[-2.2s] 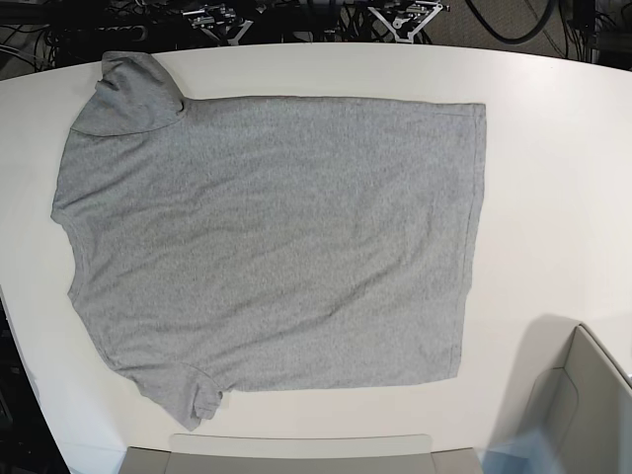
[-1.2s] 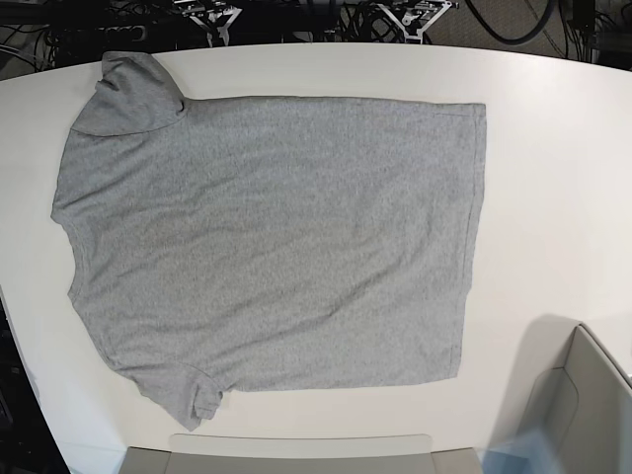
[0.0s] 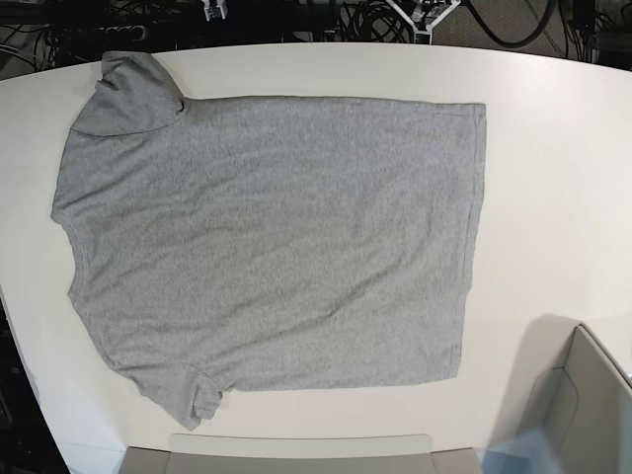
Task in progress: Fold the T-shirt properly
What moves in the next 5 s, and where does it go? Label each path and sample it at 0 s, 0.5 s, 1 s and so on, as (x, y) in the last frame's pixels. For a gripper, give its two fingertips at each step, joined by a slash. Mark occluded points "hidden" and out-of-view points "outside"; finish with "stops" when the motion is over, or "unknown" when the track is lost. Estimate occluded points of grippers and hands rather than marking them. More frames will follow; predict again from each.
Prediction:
robot's left gripper: (414, 4)/(414, 4) outside outside outside (554, 59)/(554, 59) (566, 148)/(565, 148) (503, 176)/(503, 176) (503, 175)/(494, 175) (495, 173)/(486, 173) (480, 144)/(462, 145) (483, 120)/(467, 123)
robot's right gripper: outside outside outside outside (161, 51)/(161, 51) (156, 102)/(156, 102) (145, 124)/(143, 124) (108, 109)/(95, 104) (98, 94)/(87, 88) (112, 97)/(100, 91) (112, 92)/(101, 87)

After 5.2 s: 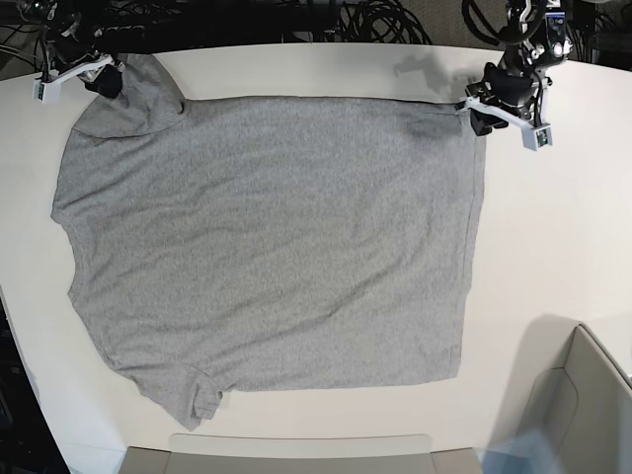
grey T-shirt: (263, 240) (263, 240) (263, 241) (268, 243) (276, 244) (283, 246) (289, 257) (293, 268) (294, 274) (294, 279) (294, 280)
robot's left gripper: (484, 120)/(468, 122) (483, 115)/(468, 117) (453, 121)/(446, 122) (488, 106)/(486, 106) (489, 125)/(487, 125) (490, 151)/(488, 151) (489, 182)/(487, 182) (489, 208)/(488, 209) (501, 222)/(500, 222) (504, 228)/(503, 229) (509, 238)/(500, 243)
robot's right gripper: (112, 92)/(101, 86) (109, 92)/(98, 87) (125, 94)/(116, 90) (111, 80)/(110, 80) (93, 104)/(92, 104) (88, 140)/(87, 140) (102, 186)/(100, 186) (109, 226)/(107, 226) (116, 254)/(115, 254) (130, 274)/(128, 273) (132, 284)/(124, 283)

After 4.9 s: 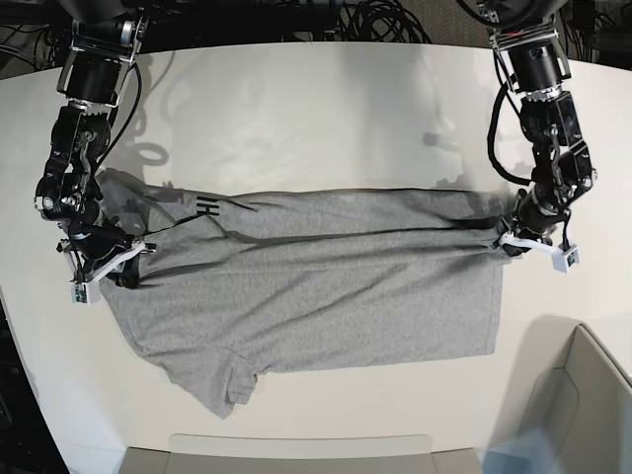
grey T-shirt: (294, 280) (294, 280) (294, 279) (294, 279) (294, 279) (294, 279) (294, 279) (296, 271) (301, 247) (319, 222) (338, 211)
robot's left gripper: (505, 244)/(503, 245) (510, 240)/(501, 245) (506, 213)/(496, 217) (514, 208)/(504, 212) (516, 198)/(506, 203) (489, 210)/(478, 213) (485, 199)/(484, 200) (512, 175)/(510, 175) (518, 149)/(517, 149) (546, 97)/(545, 97) (547, 109)/(546, 109)
robot's right gripper: (129, 283)/(127, 283) (122, 296)/(100, 295) (87, 195)/(68, 190) (101, 193)/(83, 188) (101, 194)/(84, 189) (107, 194)/(89, 190) (106, 193)/(105, 193) (80, 171)/(79, 171) (76, 137)/(75, 137) (79, 85)/(78, 85) (110, 131)/(95, 132)

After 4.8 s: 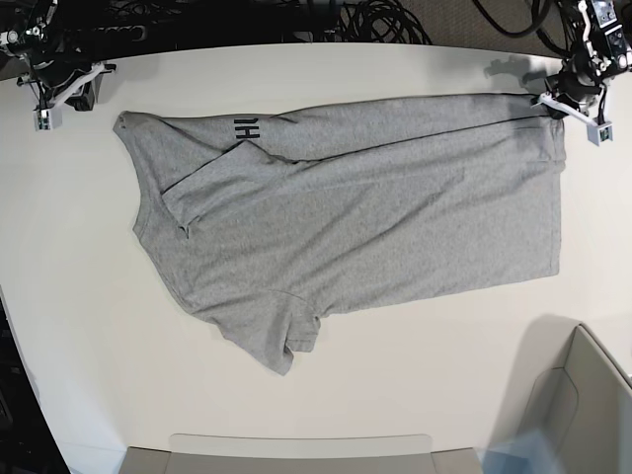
grey T-shirt: (338, 211) (337, 210) (334, 208) (322, 178) (322, 177) (322, 177) (324, 176) (337, 173) stops
robot's left gripper: (548, 107)/(547, 108) (547, 109)/(546, 109) (547, 108)/(546, 108) (545, 99)/(544, 99) (551, 115)/(539, 115) (566, 142)/(555, 144) (553, 149)/(541, 151) (557, 164)/(545, 166) (554, 166)/(542, 168) (542, 173)/(531, 177) (557, 257)/(546, 261)
robot's right gripper: (85, 111)/(85, 111) (138, 139)/(119, 142) (127, 120)/(125, 120) (113, 75)/(110, 75) (117, 90)/(100, 93) (114, 211)/(97, 214) (148, 230)/(133, 234) (172, 177)/(155, 182) (131, 281)/(115, 283) (182, 275)/(167, 277) (204, 276)/(190, 279)

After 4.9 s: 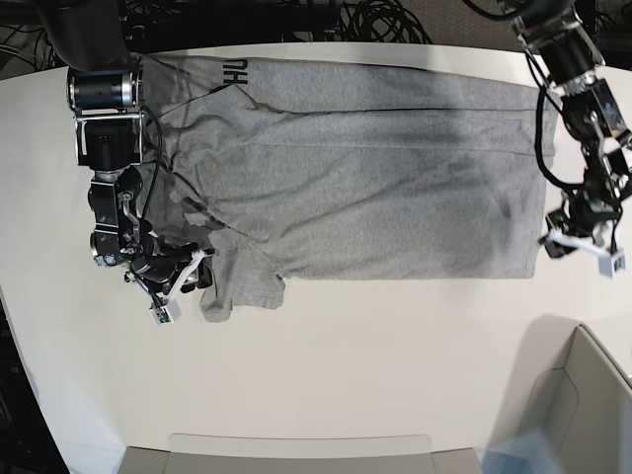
grey T-shirt: (336, 172) (336, 172) (336, 172) (336, 173) (337, 174) (334, 171) (331, 161) (331, 149) (330, 140) (328, 132) (327, 129)
robot's left gripper: (552, 237)/(541, 240) (534, 263)/(522, 267) (523, 254)/(509, 256) (505, 261)/(504, 262) (528, 265)/(527, 265) (540, 260)/(539, 261) (534, 234)/(532, 235) (553, 214)/(552, 215) (547, 182)/(545, 182) (566, 165)/(564, 165) (562, 141)/(560, 141)
robot's right gripper: (204, 276)/(190, 278) (204, 274)/(189, 277) (205, 274)/(191, 277) (208, 280)/(207, 280) (207, 311)/(206, 311) (183, 298)/(182, 298) (164, 278)/(162, 279) (161, 244)/(160, 245) (153, 217)/(152, 218) (139, 202)/(138, 202) (134, 160)/(133, 160)

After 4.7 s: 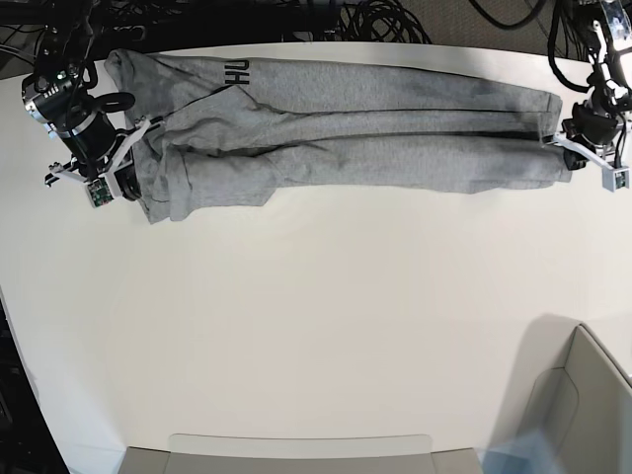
robot's left gripper: (564, 160)/(563, 160) (561, 140)/(560, 140) (561, 141)/(560, 141) (556, 138)/(554, 138) (554, 137)/(553, 137) (554, 137)/(553, 137) (555, 136)/(553, 137) (553, 132)/(551, 132) (552, 130)/(551, 130) (560, 113)/(558, 113) (563, 119)/(553, 120)
robot's right gripper: (132, 197)/(132, 197) (136, 154)/(135, 154) (153, 192)/(131, 200) (168, 194)/(148, 201) (167, 199)/(167, 199) (163, 192)/(163, 193) (129, 147)/(128, 147) (128, 120)/(127, 120) (116, 101)/(115, 102) (130, 83)/(129, 83) (145, 88)/(130, 97)

